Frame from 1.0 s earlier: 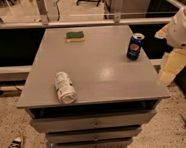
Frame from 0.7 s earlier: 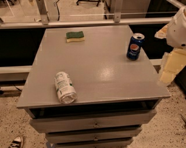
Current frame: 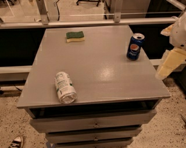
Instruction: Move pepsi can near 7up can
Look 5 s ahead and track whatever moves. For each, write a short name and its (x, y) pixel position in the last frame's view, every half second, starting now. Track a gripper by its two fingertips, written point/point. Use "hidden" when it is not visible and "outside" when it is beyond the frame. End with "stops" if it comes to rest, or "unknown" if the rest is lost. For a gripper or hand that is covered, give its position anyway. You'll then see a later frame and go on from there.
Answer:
blue Pepsi can: (135, 47) (135, 47) (135, 47) (135, 47) (135, 47) (133, 43) (130, 39) (127, 40) (119, 43) (105, 48) (94, 52)
robot gripper: (158, 78)/(161, 33) (153, 69)/(164, 30) (147, 62)/(164, 29) (139, 59)/(155, 32) (132, 55)/(147, 35) (128, 49)/(133, 39) (124, 45)/(130, 34) (121, 45)/(126, 35) (115, 49)/(119, 38) (100, 54)/(105, 43) (90, 58)/(94, 47)

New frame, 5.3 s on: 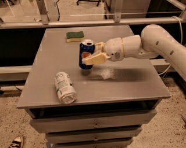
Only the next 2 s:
blue Pepsi can: (87, 55) (80, 60) (78, 63) (78, 64) (74, 63)
robot gripper: (83, 61)/(87, 49) (76, 67)/(80, 55) (75, 69)/(78, 58) (78, 72)/(82, 56) (87, 76)/(91, 48)

